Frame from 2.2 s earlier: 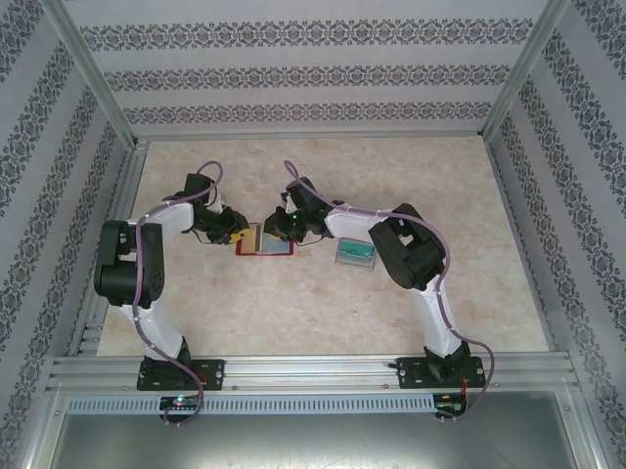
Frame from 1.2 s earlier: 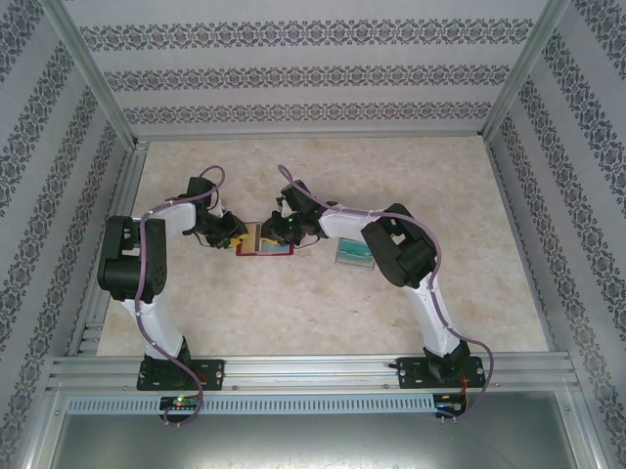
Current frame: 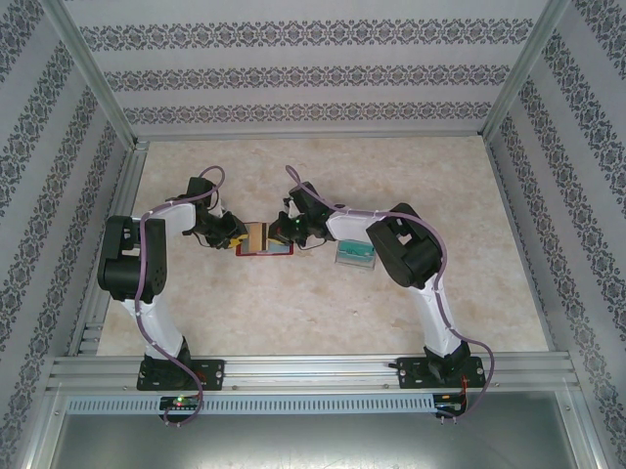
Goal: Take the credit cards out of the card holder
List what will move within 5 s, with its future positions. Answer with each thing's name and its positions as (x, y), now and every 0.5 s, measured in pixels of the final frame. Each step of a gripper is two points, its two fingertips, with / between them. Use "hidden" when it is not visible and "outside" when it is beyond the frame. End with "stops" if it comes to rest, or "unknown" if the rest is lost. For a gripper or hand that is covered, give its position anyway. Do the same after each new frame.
gold credit card: (258, 236) (256, 236) (255, 236) (273, 230) (295, 223) (331, 222) (356, 230) (358, 235) (359, 240) stops
robot's left gripper: (241, 241)/(246, 237) (243, 240)/(245, 239) (244, 240)/(244, 240) (243, 241)/(244, 240) (240, 241)/(247, 236) (233, 217)/(255, 199) (242, 221)/(263, 202) stops
robot's right gripper: (269, 238)/(269, 238) (264, 234)/(268, 237) (263, 236)/(264, 237) (282, 231)/(283, 231) (296, 220)/(297, 221) (335, 218)/(335, 217) (365, 221)/(365, 221) (366, 218)/(367, 217) (363, 223)/(363, 222) (364, 226)/(364, 225) (366, 221)/(366, 220)

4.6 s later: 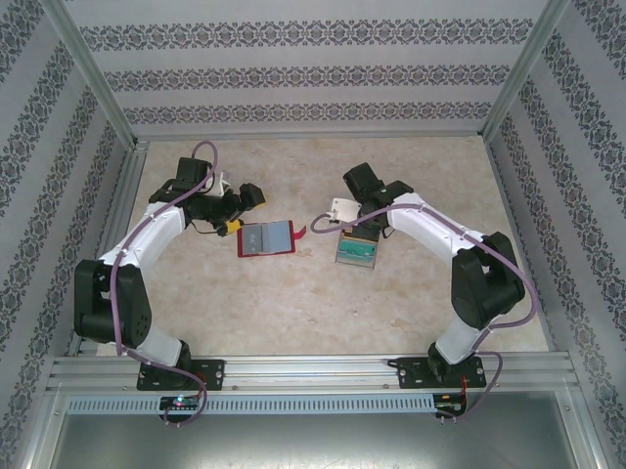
robot's left gripper: (244, 222)/(266, 204) (245, 223)/(266, 204) (245, 224)/(266, 205) (245, 223)/(266, 205) (245, 223)/(266, 204) (245, 223)/(266, 204) (245, 223)/(266, 205) (246, 224)/(267, 206) (237, 224)/(255, 209) (238, 235)/(251, 224) (240, 241)/(253, 230)
robot's right gripper: (363, 225)/(364, 224) (367, 221)/(367, 220) (364, 233)/(364, 232) (362, 237)/(362, 237) (366, 234)/(366, 233) (358, 233)/(358, 233) (360, 230)/(361, 227) (359, 219)/(365, 211) (314, 216)/(323, 211) (287, 229)/(294, 228) (287, 237)/(293, 237)

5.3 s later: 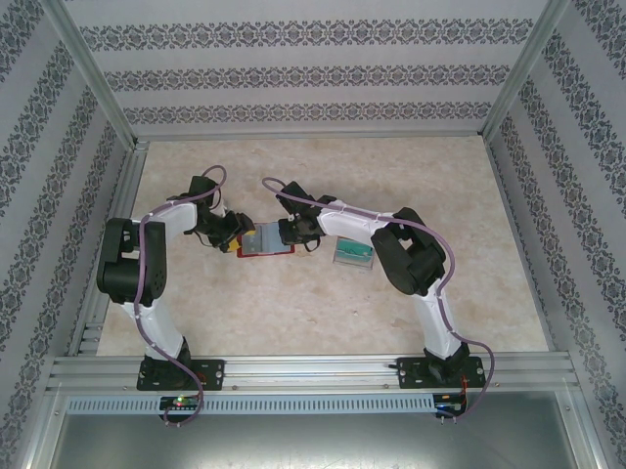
robot's left gripper: (241, 244)/(254, 233) (245, 242)/(257, 231) (248, 238)/(260, 228) (239, 239)/(252, 229) (237, 241)/(250, 231) (237, 242)/(250, 232) (242, 241)/(257, 229) (251, 238)/(265, 225) (262, 236)/(275, 223) (238, 224)/(249, 212) (237, 235)/(246, 226)
robot's right gripper: (287, 238)/(292, 238) (286, 239)/(291, 238) (284, 240)/(289, 240) (283, 240)/(288, 240) (282, 240)/(287, 239) (281, 240)/(286, 239) (281, 240)/(286, 240) (280, 241)/(285, 240) (280, 240)/(286, 240) (286, 234)/(292, 234) (279, 226)/(285, 226)

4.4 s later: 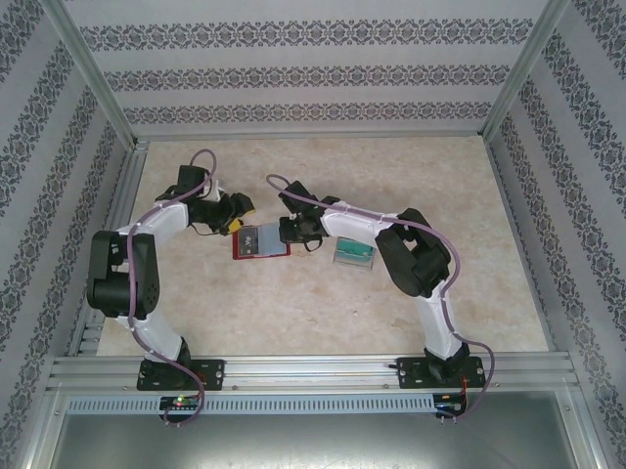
black credit card: (248, 240) (248, 240) (248, 240) (248, 240) (248, 240) (248, 240) (261, 238) (271, 226) (286, 217) (319, 214) (352, 228)
robot's left gripper: (243, 223)/(255, 211) (236, 234)/(246, 224) (237, 240)/(245, 232) (237, 243)/(244, 236) (238, 244)/(244, 238) (237, 244)/(242, 240) (237, 245)/(240, 243) (237, 245)/(240, 243) (229, 232)/(245, 217) (225, 220)/(244, 201) (235, 232)/(255, 213)
robot's right gripper: (286, 237)/(292, 236) (282, 226)/(288, 226) (263, 233)/(267, 234) (258, 240)/(262, 241) (257, 241)/(261, 242) (257, 241)/(258, 241) (274, 237)/(274, 237) (278, 224)/(278, 224) (292, 216)/(293, 216) (329, 213)/(330, 212) (355, 217)/(355, 217)

